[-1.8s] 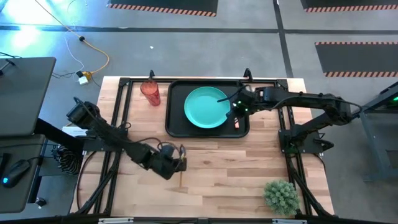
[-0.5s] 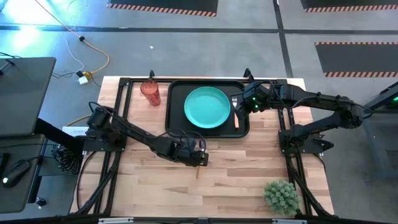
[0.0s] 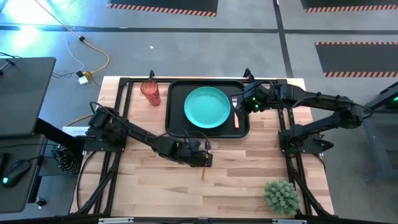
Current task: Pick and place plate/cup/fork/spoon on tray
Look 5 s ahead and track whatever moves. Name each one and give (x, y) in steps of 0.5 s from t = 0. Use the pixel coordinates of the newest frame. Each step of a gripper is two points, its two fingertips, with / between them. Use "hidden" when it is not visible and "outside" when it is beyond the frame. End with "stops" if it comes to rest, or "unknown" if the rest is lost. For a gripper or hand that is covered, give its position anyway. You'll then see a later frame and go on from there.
spoon with wooden handle: (206, 160) (211, 154) (220, 159) (218, 163) (216, 166) stops
robot's left gripper: (206, 162)/(207, 162) (211, 152)/(212, 153) (219, 160)/(220, 161) (218, 164)/(219, 164) (215, 167)/(216, 167) (214, 167)/(217, 168) (215, 167)/(218, 168) (207, 157)/(210, 159) (189, 133)/(191, 137) (159, 118)/(161, 122) (147, 115)/(149, 119)
robot's right gripper: (239, 107)/(242, 105) (240, 107)/(243, 105) (240, 108)/(244, 106) (241, 108)/(244, 106) (241, 108)/(245, 106) (242, 108)/(245, 106) (242, 108)/(245, 106) (244, 116)/(247, 114) (244, 131)/(247, 130) (237, 152)/(241, 152) (220, 159)/(224, 160)

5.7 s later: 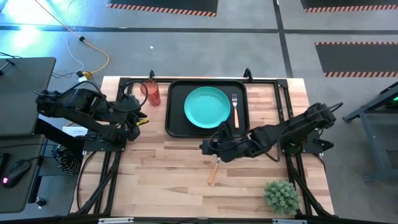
spoon with wooden handle: (216, 166) (216, 166) (216, 166) (216, 166) (216, 166) hidden hidden hidden hidden hidden (220, 125)
robot's right gripper: (202, 146)/(205, 146) (205, 158)/(209, 159) (209, 163)/(213, 163) (213, 167)/(217, 168) (213, 166)/(217, 167) (215, 168)/(219, 169) (215, 168)/(219, 169) (217, 169)/(218, 169) (218, 166)/(219, 167) (222, 156)/(223, 156) (226, 130)/(227, 130)

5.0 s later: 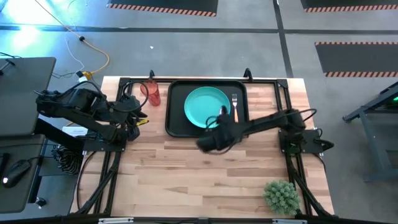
spoon with wooden handle: (220, 125) (244, 108) (246, 103) (246, 100) (244, 103) (241, 108) stops
robot's left gripper: (147, 116)/(148, 120) (147, 109)/(149, 113) (151, 98)/(153, 101) (158, 89)/(161, 92) (162, 84)/(165, 87) (157, 78)/(161, 81) stops
robot's right gripper: (226, 130)/(227, 130) (246, 112)/(247, 112) (245, 106)/(246, 106) (246, 102)/(247, 102) (243, 107)/(244, 107) (240, 113)/(241, 113) stops

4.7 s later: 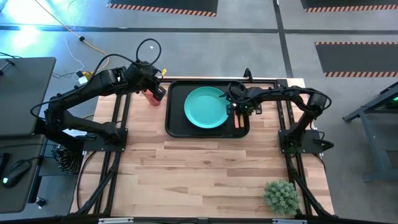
robot's left gripper: (157, 77)/(160, 80) (157, 77)/(160, 80) (157, 78)/(160, 80) (158, 78)/(160, 81) (157, 78)/(160, 81) (157, 78)/(160, 81) (157, 78)/(160, 81) (155, 75)/(159, 78) (148, 69)/(151, 70) (141, 73)/(145, 74) (143, 76)/(146, 78)
robot's right gripper: (239, 114)/(242, 114) (239, 114)/(243, 114) (238, 111)/(242, 111) (238, 112)/(243, 112) (238, 113)/(243, 113) (238, 113)/(243, 113) (237, 108)/(242, 108) (239, 98)/(243, 98) (239, 95)/(243, 95) stops

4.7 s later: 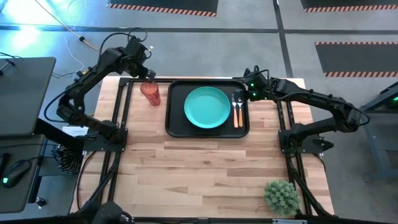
red translucent cup: (150, 92) (150, 92) (150, 92) (151, 90) (154, 85) (167, 77) (176, 75) (178, 77) (177, 82) (177, 85) (177, 85)
robot's left gripper: (141, 73)/(144, 75) (143, 79)/(146, 81) (143, 80)/(146, 82) (145, 82)/(145, 83) (144, 80)/(144, 80) (158, 69)/(158, 69) (167, 66)/(167, 66) (172, 73)/(172, 73) (171, 79)/(171, 79) stops

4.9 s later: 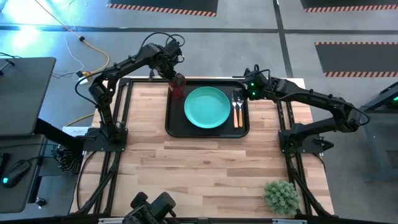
robot's left gripper: (170, 78)/(171, 79) (170, 78)/(171, 79) (169, 77)/(173, 80) (169, 78)/(172, 80) (168, 78)/(172, 80) (167, 77)/(171, 79) (167, 76)/(170, 78) (162, 69)/(165, 71) (163, 76)/(166, 79) (158, 98)/(160, 102) (150, 116)/(149, 120)
robot's right gripper: (238, 93)/(242, 92) (238, 93)/(242, 92) (238, 93)/(242, 92) (238, 93)/(242, 92) (238, 93)/(242, 92) (238, 93)/(242, 92) (238, 93)/(242, 92) (238, 93)/(242, 93) (237, 94)/(241, 93) (237, 94)/(241, 94) (227, 96)/(231, 96)

